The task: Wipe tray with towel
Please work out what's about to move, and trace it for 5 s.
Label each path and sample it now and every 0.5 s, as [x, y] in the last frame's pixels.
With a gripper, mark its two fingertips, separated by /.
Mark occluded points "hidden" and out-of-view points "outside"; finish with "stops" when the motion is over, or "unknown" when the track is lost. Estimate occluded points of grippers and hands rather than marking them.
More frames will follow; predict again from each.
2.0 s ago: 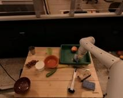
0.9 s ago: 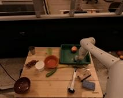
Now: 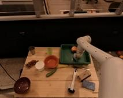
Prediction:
small blue-grey towel: [76, 57] [73, 57] [73, 58] [77, 59] [75, 57] [72, 58] [74, 59] [73, 58] [73, 56] [72, 58] [76, 59]
robot's right gripper: [77, 57]/[77, 56] [74, 57]/[74, 56] [75, 59]/[75, 59] [79, 59]/[79, 58] [77, 56]/[77, 56] [73, 58]/[72, 58] [76, 59]/[76, 59] [79, 57]/[79, 56] [75, 55]/[75, 55] [73, 58]/[73, 58] [78, 60]/[78, 59]

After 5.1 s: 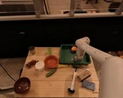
small blue-grey towel: [77, 59] [75, 59] [73, 59] [73, 59] [75, 59] [75, 56] stops
robot's right gripper: [79, 59]/[79, 59] [78, 57]/[78, 56] [72, 57]/[72, 57] [74, 60]/[74, 59] [78, 59]/[77, 58] [77, 56]/[76, 55] [76, 55]/[75, 55] stops

